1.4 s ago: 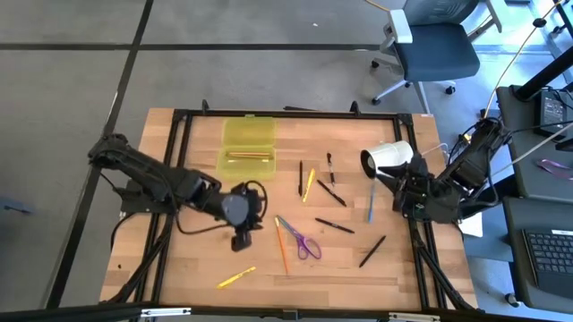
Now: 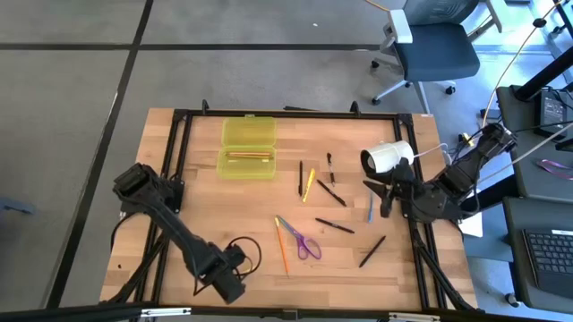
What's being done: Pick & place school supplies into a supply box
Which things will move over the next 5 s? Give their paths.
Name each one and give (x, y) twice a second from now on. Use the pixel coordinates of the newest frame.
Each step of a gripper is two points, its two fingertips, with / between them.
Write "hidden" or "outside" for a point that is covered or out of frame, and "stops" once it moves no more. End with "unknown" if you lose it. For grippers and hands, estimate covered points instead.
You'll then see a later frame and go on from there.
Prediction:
yellow pen: (236, 277) (236, 277) (236, 277) (238, 268) (244, 222) (250, 177) (251, 156) stops
robot's left gripper: (223, 270)/(230, 280) (223, 274)/(229, 284) (221, 276)/(225, 284) (224, 278)/(225, 280) (232, 248)/(234, 250) (236, 177)/(237, 180) (236, 148)/(237, 151) (236, 158)/(236, 161) (236, 164)/(236, 166) stops
robot's right gripper: (364, 181)/(367, 175) (359, 181)/(362, 175) (356, 182)/(360, 176) (356, 182)/(360, 176) (355, 185)/(359, 179) (354, 189)/(357, 182) (353, 185)/(356, 180) (344, 193)/(347, 190) (353, 205)/(358, 203) (367, 214)/(373, 212) (370, 220)/(377, 217)

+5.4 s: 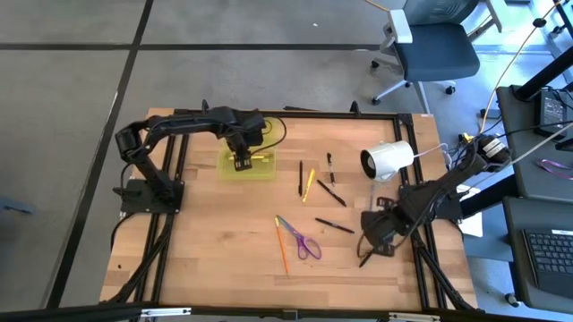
black pen: (372, 251) (372, 251) (371, 251) (370, 250) (364, 250) (335, 214) (321, 206) (315, 199) (301, 180) (269, 158) (257, 163)
robot's left gripper: (244, 152)/(246, 159) (260, 169)/(262, 177) (269, 192)/(271, 200) (267, 207)/(270, 215) (266, 208)/(270, 217) (297, 204)/(299, 214) (314, 196)/(314, 206) (316, 193)/(316, 198) (312, 183)/(312, 185) (265, 161)/(266, 162) (249, 160)/(250, 161)
robot's right gripper: (376, 235)/(377, 228) (383, 244)/(380, 237) (384, 245)/(381, 238) (383, 243)/(382, 241) (376, 247)/(376, 245) (337, 217)/(337, 214) (318, 209)/(318, 206) (315, 201)/(315, 198) (317, 202)/(318, 193) (335, 205)/(339, 193) (335, 206)/(341, 195)

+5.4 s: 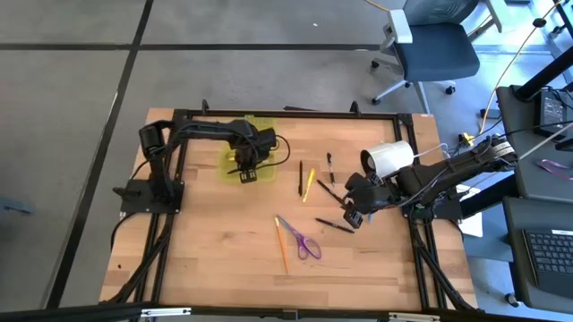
blue pen: (371, 203) (371, 203) (371, 203) (371, 203) (371, 203) (371, 203) (371, 203) (350, 195) (325, 186) (309, 180) (307, 180)
robot's left gripper: (245, 168)/(245, 169) (244, 167)/(244, 170) (243, 167)/(244, 169) (245, 161)/(245, 164) (247, 161)/(247, 163) (246, 162)/(247, 165) (247, 163)/(248, 166) (267, 169)/(267, 171) (297, 174)/(297, 177) (301, 185)/(301, 188) (302, 184)/(301, 190)
robot's right gripper: (342, 207)/(349, 197) (363, 208)/(375, 205) (368, 214)/(378, 212) (370, 214)/(377, 212) (372, 213)/(376, 212) (372, 213)/(376, 212) (374, 213)/(376, 212) (364, 213)/(365, 212) (331, 193)/(333, 191) (313, 194)/(314, 192) (313, 194)/(314, 192)

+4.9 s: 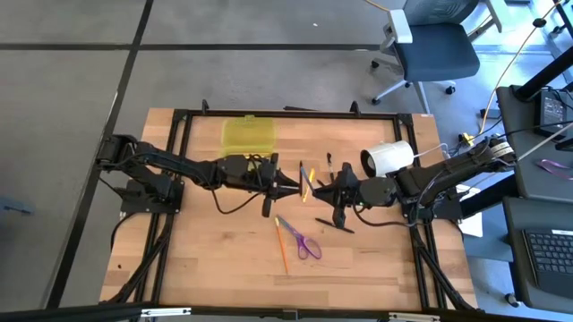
blue pen: (308, 181) (305, 180) (302, 181) (298, 181) (294, 174) (266, 160) (249, 160) (246, 165) stops
robot's left gripper: (301, 187)/(301, 191) (302, 180)/(301, 189) (302, 178)/(301, 186) (302, 181)/(301, 182) (299, 171)/(299, 172) (269, 159)/(269, 159) (251, 159)/(251, 159) (248, 165)/(248, 167) (248, 165)/(249, 168) (258, 155)/(259, 158) (265, 156)/(266, 160)
robot's right gripper: (313, 194)/(314, 192) (310, 193)/(311, 191) (304, 196)/(304, 193) (302, 194)/(303, 192) (315, 200)/(318, 190) (328, 201)/(333, 191) (328, 201)/(334, 192) (340, 213)/(345, 203) (343, 224)/(348, 214) (345, 233)/(348, 223) (348, 230)/(350, 223)

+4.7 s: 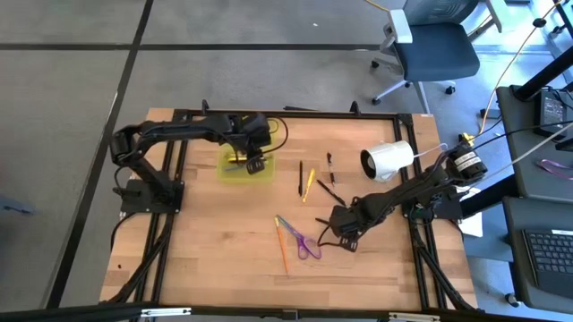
black pen: (335, 225) (335, 223) (333, 217) (319, 193) (306, 176) (297, 170) (289, 165) (282, 165) (272, 164) (262, 162) (257, 164)
robot's left gripper: (261, 154)/(262, 157) (269, 160)/(270, 163) (279, 163)/(279, 166) (287, 176)/(287, 179) (287, 173)/(286, 180) (288, 167)/(287, 178) (288, 164)/(287, 172) (287, 164)/(287, 165) (288, 162)/(288, 163) (265, 160)/(265, 161) (245, 161)/(245, 162)
robot's right gripper: (346, 235)/(350, 225) (349, 228)/(350, 224) (346, 225)/(346, 223) (324, 203)/(325, 200) (312, 186)/(312, 183) (297, 182)/(297, 180) (290, 179)/(291, 177) (285, 178)/(286, 176) (290, 187)/(293, 179) (314, 195)/(319, 186) (319, 195)/(324, 187)

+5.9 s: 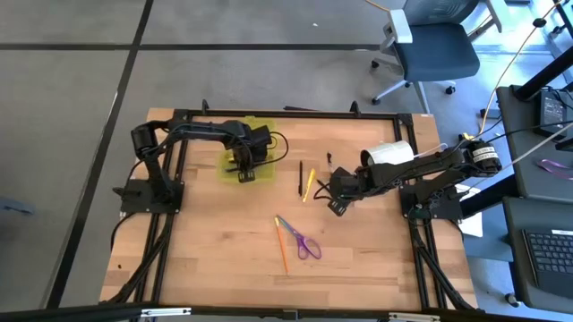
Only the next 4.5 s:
black pen: (331, 193) (331, 193) (331, 193) (331, 193) (330, 193) (324, 195) (321, 179) (322, 167) stops
robot's left gripper: (247, 167)/(247, 169) (247, 167)/(247, 170) (249, 165)/(250, 170) (256, 157)/(258, 162) (261, 163)/(262, 168) (280, 173)/(281, 178) (294, 179)/(293, 183) (304, 176)/(303, 181) (309, 171)/(309, 178) (315, 166)/(314, 172)
robot's right gripper: (335, 197)/(342, 189) (338, 201)/(345, 195) (341, 203)/(347, 196) (343, 202)/(346, 197) (344, 201)/(345, 199) (333, 202)/(334, 200) (330, 192)/(331, 189) (334, 174)/(335, 171) (331, 174)/(332, 172) (327, 180)/(327, 177)

